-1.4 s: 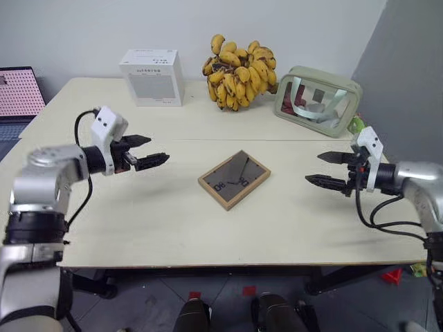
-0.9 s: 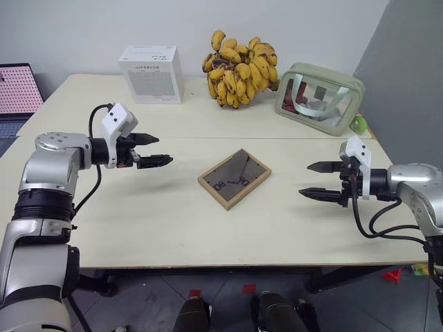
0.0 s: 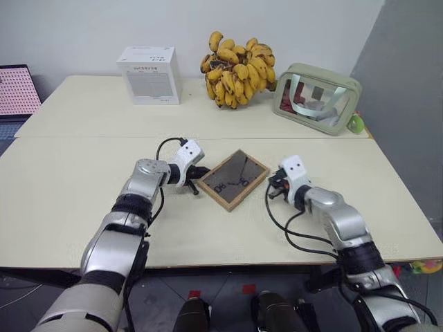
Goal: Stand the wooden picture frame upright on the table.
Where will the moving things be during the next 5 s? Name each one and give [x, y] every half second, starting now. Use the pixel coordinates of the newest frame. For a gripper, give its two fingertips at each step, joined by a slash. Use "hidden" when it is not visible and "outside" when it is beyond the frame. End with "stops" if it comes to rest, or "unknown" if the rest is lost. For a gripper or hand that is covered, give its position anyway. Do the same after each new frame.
wooden picture frame: [235, 179] [234, 182] [234, 184] [231, 186] [227, 186] [221, 182] [218, 177] [216, 173] [223, 174] [226, 173] [229, 171]
left gripper: [198, 192]/[210, 170] [203, 194]/[208, 184] [208, 196]/[206, 198] [217, 194]/[210, 203] [223, 193]/[216, 201] [226, 189]/[221, 195] [224, 187]/[219, 192] [221, 185]/[217, 189] [227, 187]/[222, 191] [230, 190]/[225, 193] [225, 197]/[220, 200]
right gripper: [270, 196]/[269, 179] [271, 200]/[266, 180] [272, 203]/[263, 181] [268, 204]/[259, 181] [266, 203]/[259, 181] [268, 201]/[263, 180] [262, 182]/[265, 167] [255, 163]/[268, 154] [240, 170]/[247, 167] [233, 160]/[239, 163] [236, 155]/[241, 160]

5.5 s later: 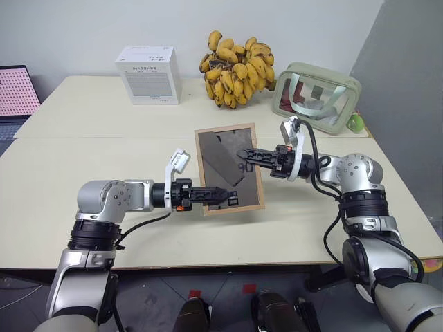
wooden picture frame: [229, 168] [230, 166] [224, 172] [227, 170] [226, 172] [226, 175] [232, 173] [237, 175] [246, 177] [234, 142] [219, 157]
left gripper: [234, 195]/[228, 199] [233, 190]/[227, 194] [226, 193]/[220, 196] [229, 190]/[224, 194] [228, 192]/[222, 196] [226, 194]/[221, 198] [231, 191]/[226, 195] [235, 194]/[230, 198] [233, 192]/[227, 198] [205, 171]/[193, 167] [205, 184]/[185, 169]
right gripper: [237, 154]/[242, 158] [238, 152]/[245, 147] [284, 168]/[289, 169] [224, 170]/[235, 149] [251, 173]/[261, 146] [277, 175]/[287, 143] [267, 155]/[272, 167] [247, 150]/[255, 169] [251, 153]/[258, 165] [243, 154]/[249, 146] [224, 177]/[231, 170]

